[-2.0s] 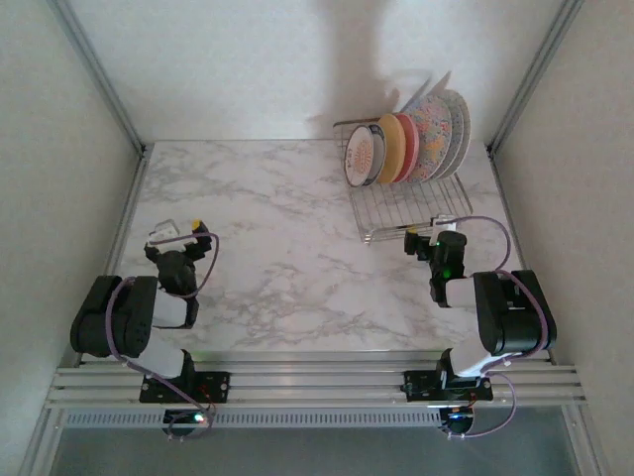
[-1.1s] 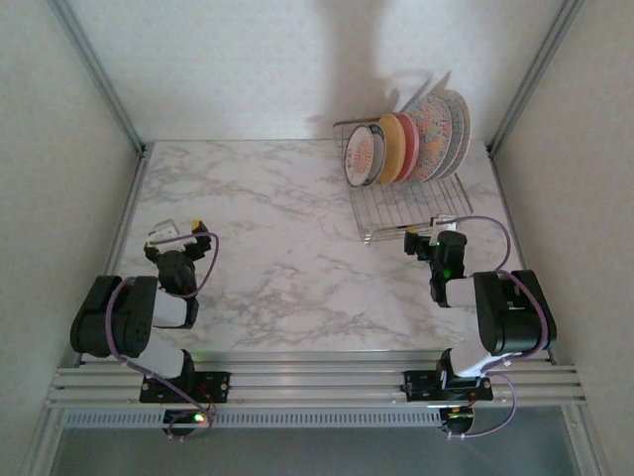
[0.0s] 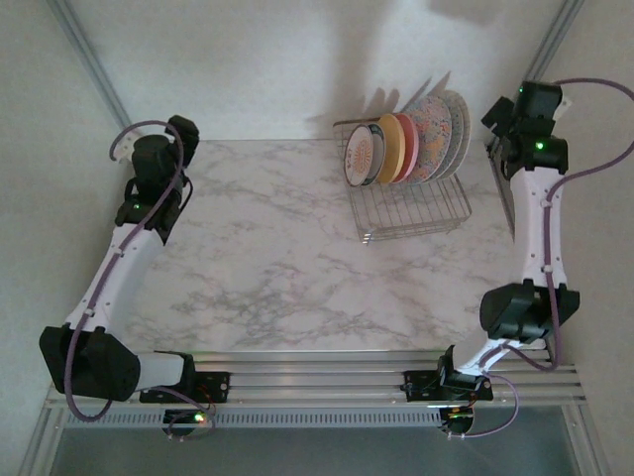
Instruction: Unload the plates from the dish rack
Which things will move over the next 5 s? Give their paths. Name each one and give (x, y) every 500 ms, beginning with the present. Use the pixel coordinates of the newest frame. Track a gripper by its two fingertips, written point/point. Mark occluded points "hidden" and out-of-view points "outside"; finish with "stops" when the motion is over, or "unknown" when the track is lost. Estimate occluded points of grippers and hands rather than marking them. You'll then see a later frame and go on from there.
robot's left gripper: (166, 157)/(181, 124) (216, 165)/(239, 142) (251, 172)/(278, 161) (253, 171)/(279, 161) (259, 164)/(283, 155) (269, 161)/(291, 153) (271, 159)/(294, 151) stops
robot's right gripper: (504, 114)/(538, 140) (471, 154)/(498, 164) (451, 187)/(472, 192) (454, 174)/(469, 179) (457, 162)/(471, 166) (456, 160)/(466, 162) (454, 161)/(463, 163) (452, 160)/(457, 161) (455, 159)/(457, 160) (456, 158)/(457, 158) (460, 151)/(461, 152)

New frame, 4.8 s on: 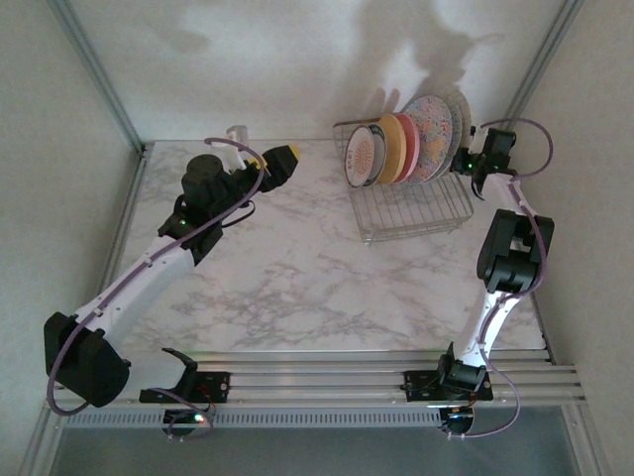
cream plaid plate: (449, 130) (452, 121) (460, 112) (476, 102) (490, 88) (474, 86) (434, 94) (378, 108) (359, 106) (348, 107) (338, 107)
robot's left gripper: (273, 157)/(295, 150) (273, 157)/(295, 150) (276, 143)/(295, 136) (280, 131)/(298, 124) (285, 130)/(301, 124) (298, 132)/(312, 119) (317, 144)/(327, 126) (324, 148)/(332, 132) (309, 156)/(321, 137) (312, 140)/(316, 129) (312, 133)/(312, 133)
robot's right gripper: (457, 156)/(458, 156) (462, 149)/(463, 149) (473, 140)/(474, 140) (485, 134)/(486, 134) (508, 124)/(509, 124) (492, 127)/(494, 127) (440, 138)/(441, 139) (380, 145)/(381, 146) (377, 139)/(377, 140) (364, 138)/(365, 139) (360, 138)/(360, 141)

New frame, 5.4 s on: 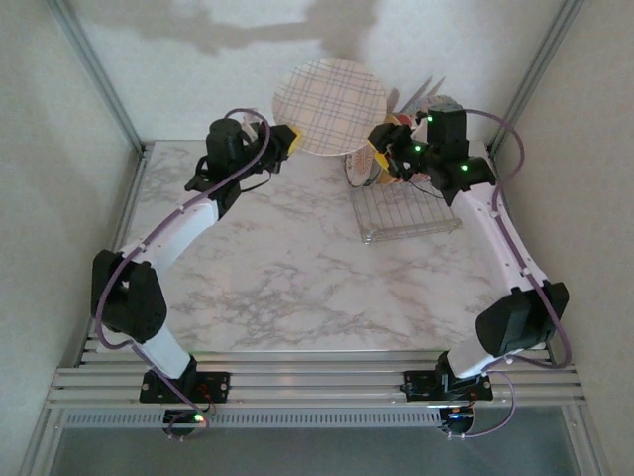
cream plaid plate: (330, 106) (288, 148) (266, 174) (271, 176) (276, 179) stops
robot's left gripper: (299, 134)/(299, 133) (250, 174)/(250, 174) (244, 197)/(244, 196) (253, 201)/(253, 201) (258, 199)/(259, 196) (257, 204)/(262, 191) (252, 215)/(262, 195) (254, 201)/(266, 179) (273, 175)/(286, 157) (273, 166)/(284, 150) (274, 166)/(285, 151)
robot's right gripper: (368, 140)/(376, 154) (377, 169)/(397, 172) (362, 182)/(388, 180) (349, 178)/(384, 173) (346, 177)/(381, 173) (348, 174)/(384, 171) (411, 155)/(451, 166) (461, 155)/(489, 171) (459, 148)/(478, 159) (456, 153)/(469, 159) (456, 146)/(466, 150)

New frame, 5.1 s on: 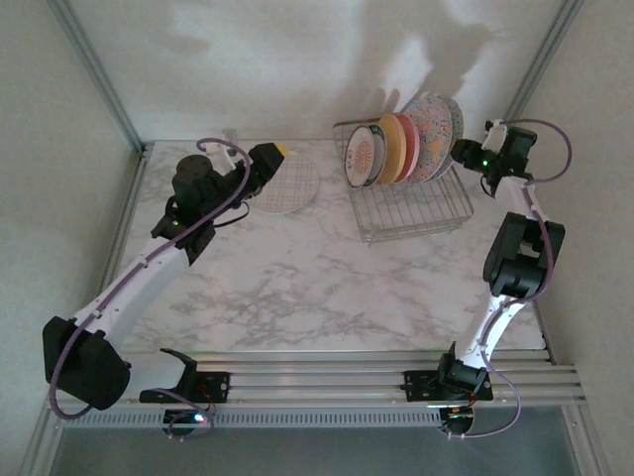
white speckled plate: (439, 139) (439, 139) (439, 139) (440, 138) (442, 135) (443, 132) (454, 129) (466, 128) (480, 130) (482, 145) (448, 136)
robot's left gripper: (275, 165)/(286, 150) (278, 155)/(288, 142) (281, 151)/(290, 138) (281, 146)/(290, 132) (282, 146)/(291, 133) (284, 147)/(293, 134) (284, 146)/(293, 133) (286, 145)/(294, 132) (293, 147)/(301, 132) (323, 156)/(327, 136) (353, 166)/(356, 143)
robot's right gripper: (454, 146)/(464, 150) (452, 143)/(460, 145) (451, 142)/(458, 144) (450, 142)/(452, 142) (451, 141)/(452, 141) (458, 137)/(459, 137) (466, 135)/(467, 135) (485, 134)/(486, 134) (496, 138)/(497, 138) (500, 156)/(502, 157) (480, 154)/(481, 155)

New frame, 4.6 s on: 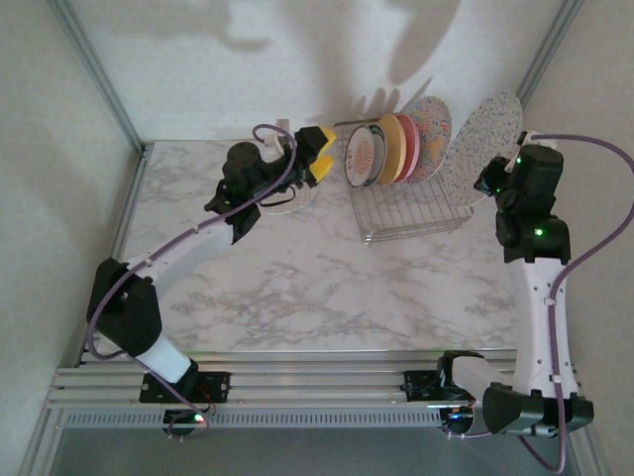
white speckled plate: (481, 149) (439, 133) (397, 118) (382, 118) (365, 118) (295, 149) (265, 175) (270, 179) (275, 178) (279, 179) (281, 178)
robot's left gripper: (332, 158)/(335, 137) (353, 167)/(357, 145) (351, 163)/(356, 142) (349, 144)/(350, 142) (336, 140)/(336, 138) (264, 160)/(264, 158) (252, 196)/(252, 195) (258, 198)/(258, 197) (264, 195)/(264, 194) (266, 194)/(267, 193) (267, 193)/(268, 189)
robot's right gripper: (500, 163)/(502, 163) (471, 149)/(472, 150) (432, 131)/(432, 133) (414, 133)/(414, 135) (400, 128)/(407, 142) (392, 143)/(412, 145) (356, 182)/(383, 170) (350, 180)/(378, 168) stops

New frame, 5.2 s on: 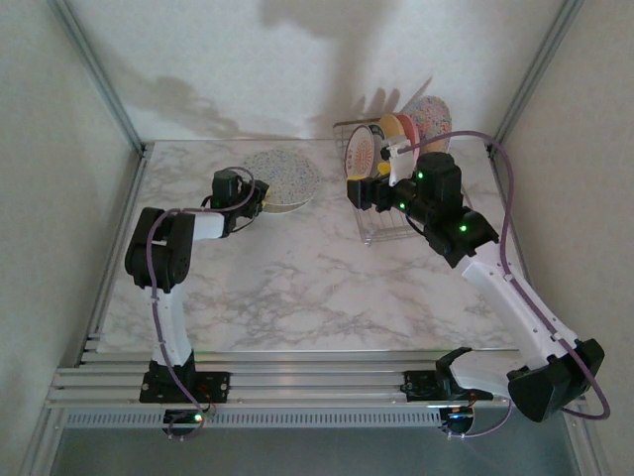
robot's left gripper: (267, 195)/(269, 188) (265, 198)/(270, 184) (260, 200)/(267, 185) (255, 201)/(264, 185) (251, 202)/(261, 186) (250, 202)/(260, 186) (243, 200)/(252, 184) (246, 170)/(255, 152) (303, 161)/(314, 149) (305, 156)/(314, 146) (284, 141)/(292, 132)
robot's right gripper: (349, 180)/(377, 168) (349, 179)/(377, 168) (349, 178)/(377, 168) (349, 178)/(378, 168) (349, 178)/(378, 168) (348, 178)/(377, 168) (348, 176)/(376, 166) (420, 144)/(451, 150) (440, 155)/(462, 165) (435, 156)/(451, 161) (435, 153)/(444, 155)

